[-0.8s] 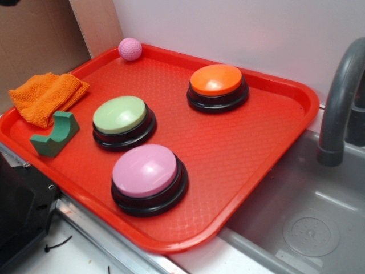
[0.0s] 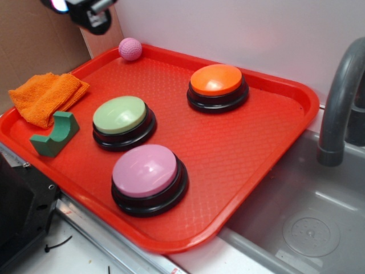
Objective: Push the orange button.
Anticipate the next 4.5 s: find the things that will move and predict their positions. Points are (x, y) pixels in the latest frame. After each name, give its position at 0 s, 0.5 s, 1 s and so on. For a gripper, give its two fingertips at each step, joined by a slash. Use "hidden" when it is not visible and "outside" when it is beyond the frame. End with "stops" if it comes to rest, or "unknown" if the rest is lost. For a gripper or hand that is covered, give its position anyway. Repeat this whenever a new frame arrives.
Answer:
robot's right gripper: (69, 11)/(98, 25) (86, 14)/(116, 28) (141, 25)/(173, 40) (172, 43)/(210, 51) (196, 69)/(233, 74) (209, 70)/(243, 78) (200, 63)/(235, 73) (193, 47)/(228, 57) (182, 37)/(217, 48) (170, 31)/(204, 38)

